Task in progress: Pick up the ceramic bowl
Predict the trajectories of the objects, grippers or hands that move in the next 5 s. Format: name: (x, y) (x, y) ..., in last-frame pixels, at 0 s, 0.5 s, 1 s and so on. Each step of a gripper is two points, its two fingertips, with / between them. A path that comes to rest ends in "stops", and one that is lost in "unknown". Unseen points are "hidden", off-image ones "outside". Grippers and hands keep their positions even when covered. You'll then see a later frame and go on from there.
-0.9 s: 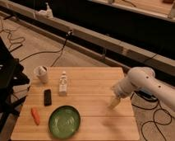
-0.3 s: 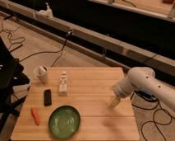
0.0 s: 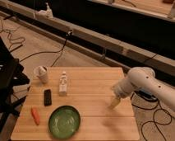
robot's right gripper: (109, 107)/(112, 90) (109, 107)/(112, 90) (109, 107)/(112, 90) (110, 107)/(112, 90) (107, 107)/(106, 89) (88, 107)/(87, 89) (77, 110)/(77, 92) (77, 110)/(76, 92) (71, 115)/(71, 97) (69, 119)/(68, 102) (69, 114)/(68, 106)

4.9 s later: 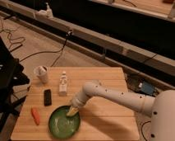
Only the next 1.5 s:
green ceramic bowl: (65, 122) (69, 122) (75, 110) (79, 99)
robot's right gripper: (69, 115)/(68, 106) (70, 108)/(70, 107) (74, 95)/(74, 94) (81, 84)/(81, 83)

